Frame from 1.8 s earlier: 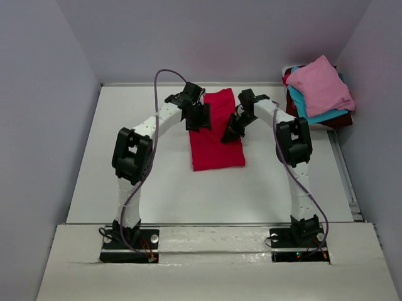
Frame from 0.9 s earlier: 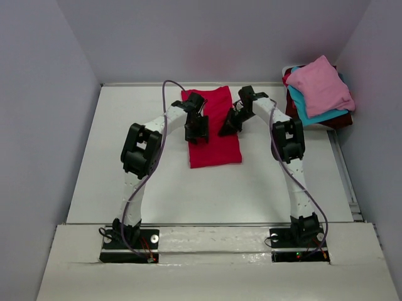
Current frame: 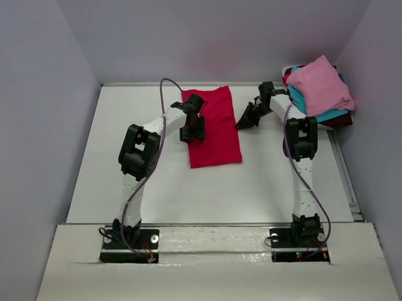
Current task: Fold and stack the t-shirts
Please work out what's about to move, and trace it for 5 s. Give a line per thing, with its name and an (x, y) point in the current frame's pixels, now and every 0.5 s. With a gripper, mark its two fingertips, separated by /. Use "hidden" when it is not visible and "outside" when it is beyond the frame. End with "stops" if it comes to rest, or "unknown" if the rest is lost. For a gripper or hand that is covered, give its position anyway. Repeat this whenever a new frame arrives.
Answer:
robot's left gripper: (189, 143)/(202, 141) (182, 148)/(197, 145) (188, 167)/(203, 163) (185, 166)/(199, 161) (191, 163)/(204, 157) (195, 163)/(207, 156) (189, 168)/(202, 161) (198, 171)/(209, 164) (203, 171)/(213, 164) (196, 171)/(207, 163) (191, 167)/(202, 159)
robot's right gripper: (236, 127)/(237, 129) (240, 138)/(248, 145) (240, 157)/(248, 165) (237, 154)/(246, 163) (235, 154)/(242, 164) (235, 155)/(240, 162) (237, 157)/(238, 159) stops

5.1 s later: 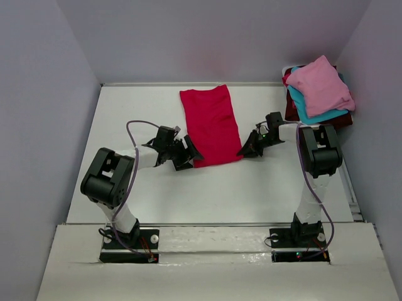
red t-shirt: (212, 127) (212, 127) (212, 127) (212, 127) (211, 128) (210, 142) (212, 153) (212, 147) (212, 140) (211, 136) (210, 131)
robot's left gripper: (191, 167)/(202, 159) (191, 168)/(199, 163) (193, 168)/(201, 163) (196, 167)/(198, 165) (195, 166)/(195, 166) (197, 183)/(197, 183) (192, 195)/(192, 195) (193, 177)/(193, 177) (190, 144)/(190, 144) (189, 129)/(189, 129) (186, 121)/(186, 121)
robot's right gripper: (237, 155)/(238, 156) (237, 155)/(238, 156) (237, 155)/(238, 156) (237, 155)/(238, 156) (238, 156)/(238, 156) (239, 167)/(239, 167) (243, 181)/(243, 181) (243, 163)/(243, 163) (237, 137)/(237, 138) (233, 121)/(233, 121) (230, 113)/(230, 113)

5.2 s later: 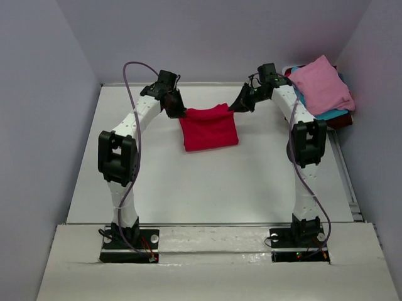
red t-shirt: (209, 128) (207, 124) (207, 121) (207, 121) (207, 121) (206, 120) (204, 119) (204, 119) (208, 134) (218, 167) (217, 167)
robot's left gripper: (185, 116)/(185, 116) (186, 109)/(186, 109) (175, 104)/(192, 99) (182, 118)/(200, 115) (186, 123)/(203, 121) (182, 120)/(198, 119) (175, 119)/(190, 117) (172, 120)/(188, 117) (176, 135)/(193, 133) (187, 171)/(205, 172) (187, 156)/(206, 156)
robot's right gripper: (229, 111)/(229, 111) (227, 106)/(227, 106) (222, 97)/(234, 107) (225, 109)/(234, 117) (217, 129)/(220, 131) (214, 129)/(217, 131) (213, 129)/(216, 131) (212, 127)/(215, 130) (218, 141)/(221, 144) (227, 155)/(231, 157) (226, 147)/(230, 150)

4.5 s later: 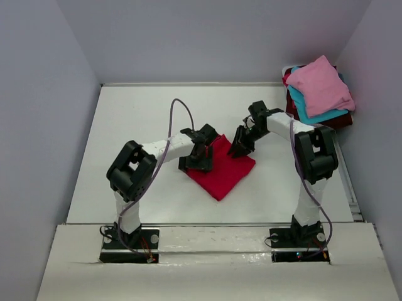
robot's left gripper: (187, 171)/(205, 172) (187, 156)/(206, 156) (185, 162)/(203, 163) (185, 171)/(203, 172) (183, 168)/(202, 169) (187, 151)/(206, 151) (201, 155)/(220, 156) (202, 167)/(219, 169) (201, 167)/(218, 168) (201, 165)/(218, 166) (203, 153)/(220, 155)
robot's right gripper: (227, 155)/(231, 157) (226, 147)/(230, 150) (217, 139)/(221, 142) (214, 141)/(218, 144) (212, 134)/(216, 137) (217, 133)/(221, 136) (226, 155)/(231, 157) (227, 164)/(231, 167) (225, 165)/(230, 168) (227, 165)/(232, 169) (224, 176)/(229, 180)

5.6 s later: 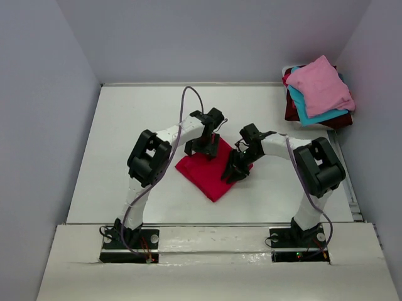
robot's left gripper: (192, 156)/(209, 159) (192, 157)/(209, 160) (188, 160)/(205, 161) (182, 164)/(199, 164) (182, 168)/(199, 167) (183, 167)/(201, 165) (183, 168)/(201, 162) (180, 180)/(197, 172) (181, 179)/(197, 170) (179, 176)/(195, 168) (184, 176)/(199, 167)
robot's right gripper: (221, 179)/(226, 183) (221, 183)/(226, 187) (218, 177)/(224, 181) (224, 167)/(229, 171) (226, 155)/(231, 158) (229, 149)/(235, 151) (227, 161)/(233, 164) (225, 173)/(231, 175) (224, 178)/(230, 180) (221, 166)/(227, 168) (230, 162)/(236, 163)

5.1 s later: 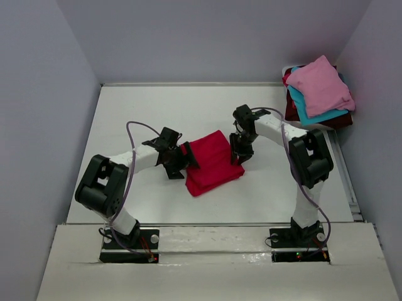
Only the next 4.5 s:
robot's left gripper: (184, 176)/(199, 167) (182, 176)/(197, 167) (190, 176)/(203, 165) (187, 175)/(199, 164) (185, 172)/(196, 161) (186, 168)/(197, 157) (196, 160)/(208, 150) (206, 158)/(216, 151) (210, 157)/(211, 157) (204, 155)/(205, 154)

